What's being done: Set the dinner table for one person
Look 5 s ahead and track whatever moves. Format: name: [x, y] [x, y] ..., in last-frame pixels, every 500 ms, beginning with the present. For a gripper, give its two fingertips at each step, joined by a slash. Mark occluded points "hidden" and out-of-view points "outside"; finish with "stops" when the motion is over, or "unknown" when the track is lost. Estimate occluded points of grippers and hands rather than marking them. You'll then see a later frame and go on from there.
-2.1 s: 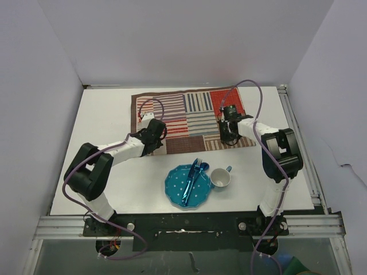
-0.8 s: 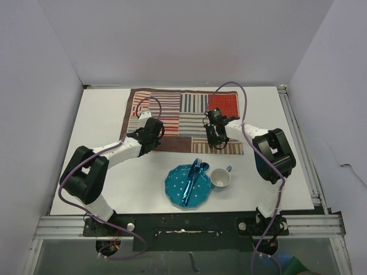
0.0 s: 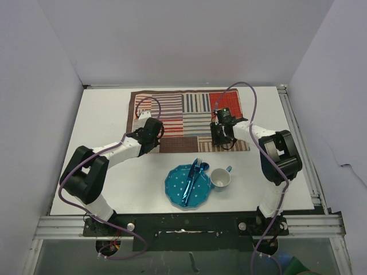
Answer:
blue mug with white inside: [221, 179] [221, 179] [221, 179] [221, 179] [221, 179] [221, 179] [221, 176] [220, 173] [220, 168] [224, 149] [221, 128]
robot's right gripper: [214, 144]/[219, 143] [219, 137]/[227, 136] [232, 155]/[238, 154] [234, 175]/[243, 175] [229, 195]/[248, 193] [212, 189]/[232, 184] [208, 183]/[229, 177] [211, 179]/[229, 174] [211, 174]/[230, 169] [215, 154]/[234, 151] [210, 130]/[227, 127]

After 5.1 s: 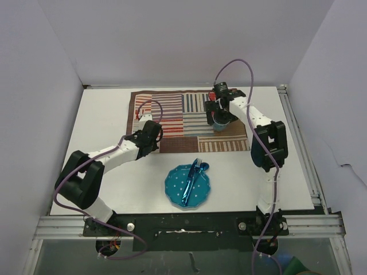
blue mug with white inside: [221, 122] [225, 105] [228, 105] [227, 105] [226, 104] stops
robot's left gripper: [149, 145]/[151, 145] [149, 149]/[152, 148] [152, 147]/[155, 146] [155, 146]/[157, 146] [169, 139]/[172, 139] [169, 139]/[172, 139] [170, 140]/[172, 140] [173, 143]/[175, 143] stops
robot's right gripper: [212, 124]/[229, 121] [217, 106]/[233, 105] [220, 107]/[236, 106] [219, 107]/[235, 106] [219, 105]/[234, 103] [218, 104]/[233, 101] [218, 103]/[233, 99] [218, 103]/[234, 99] [217, 103]/[233, 98] [214, 95]/[231, 88] [215, 95]/[232, 88]

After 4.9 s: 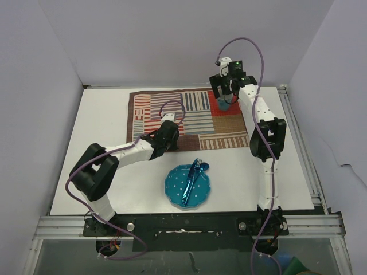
blue metal fork: [193, 181] [193, 181] [193, 181] [193, 181] [193, 181] [193, 181] [191, 181] [185, 177] [183, 174] [183, 177] [183, 177]
blue metal knife: [189, 180] [189, 180] [189, 180] [189, 180] [189, 180] [189, 180] [189, 179] [184, 174] [180, 170] stops
blue metal spoon: [196, 180] [196, 180] [196, 180] [196, 180] [196, 180] [196, 180] [195, 180] [188, 176] [183, 171] stops
robot's left gripper: [174, 143]/[176, 143] [174, 143]/[177, 143] [172, 139]/[174, 139] [165, 133]/[168, 133] [164, 142]/[166, 142] [162, 151]/[165, 151] [161, 153]/[164, 153] stops
robot's right gripper: [215, 94]/[232, 87] [215, 96]/[233, 89] [214, 111]/[234, 107] [209, 132]/[222, 128] [200, 157]/[213, 152] [195, 183]/[208, 177] [188, 192]/[200, 186] [182, 187]/[195, 181] [186, 183]/[187, 182] [191, 181]/[193, 180] [184, 183]/[193, 178]

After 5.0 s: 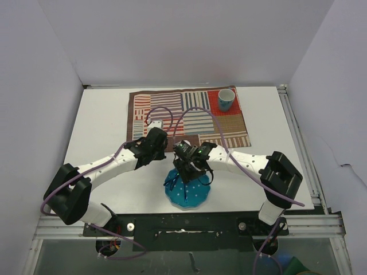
blue metal fork: [183, 177] [182, 176] [182, 178] [182, 175] [190, 169] [214, 164] [217, 154] [218, 150] stops
robot's left gripper: [159, 153]/[162, 153] [157, 153]/[159, 153] [150, 150]/[153, 150] [150, 151]/[152, 151] [149, 151]/[152, 151] [149, 152]/[152, 152] [150, 152]/[153, 152] [150, 152]/[153, 152] [151, 153]/[154, 153] [166, 159]/[171, 159] [170, 177]/[175, 178]
robot's right gripper: [185, 182]/[194, 178] [181, 184]/[189, 179] [182, 183]/[184, 182] [181, 179]/[183, 178] [191, 171]/[193, 170] [213, 169]/[215, 168] [219, 157]/[221, 157] [213, 155]/[228, 152] [195, 165]/[209, 160] [193, 170]/[207, 166] [195, 164]/[210, 160]

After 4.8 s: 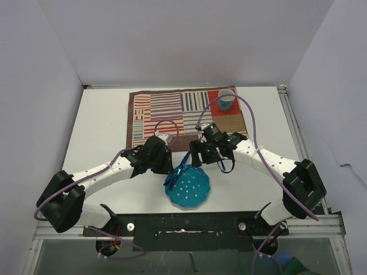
blue metal knife: [180, 170] [180, 170] [180, 170] [180, 170] [180, 170] [180, 170] [179, 170] [178, 170] [171, 156] [162, 139] [154, 135]
blue metal spoon: [183, 171] [183, 171] [183, 172] [184, 172] [184, 172] [184, 172] [183, 172] [181, 172] [174, 157] [164, 139] [157, 134]
robot's left gripper: [169, 171]/[174, 171] [173, 180]/[179, 182] [176, 174]/[182, 177] [180, 170]/[186, 173] [181, 167]/[188, 171] [172, 174]/[178, 177] [172, 174]/[178, 178] [176, 176]/[178, 177] [175, 160]/[178, 161] [160, 140]/[163, 140] [154, 142]/[157, 142]
robot's right gripper: [193, 165]/[208, 161] [196, 163]/[210, 160] [197, 164]/[212, 161] [198, 165]/[213, 162] [204, 167]/[219, 164] [202, 166]/[216, 164] [201, 166]/[215, 163] [201, 166]/[216, 163] [201, 166]/[216, 164] [203, 169]/[217, 166] [206, 173]/[220, 169]

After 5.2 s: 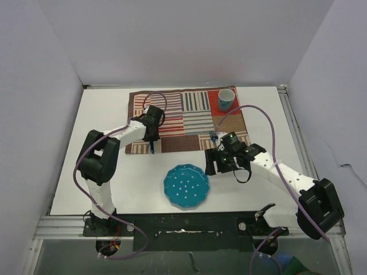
blue polka-dot plate: [186, 186] [186, 186] [186, 186] [187, 186] [193, 189] [193, 190] [192, 190] [191, 191] [191, 191] [192, 188] [194, 182]
robot's left gripper: [151, 140]/[153, 140] [146, 138]/[153, 138] [152, 151]/[160, 151] [155, 171]/[162, 171] [161, 186]/[169, 187] [161, 186]/[168, 187] [163, 192]/[170, 192] [166, 194]/[173, 194] [167, 196]/[174, 195] [171, 190]/[173, 190] [172, 184]/[174, 183]
robot's right gripper: [206, 173]/[220, 170] [206, 180]/[219, 176] [203, 182]/[217, 178] [203, 184]/[216, 181] [206, 185]/[215, 182] [207, 187]/[213, 185] [207, 187]/[213, 185] [207, 186]/[212, 185] [208, 186]/[210, 185] [211, 185]/[212, 185] [212, 181]/[214, 180]

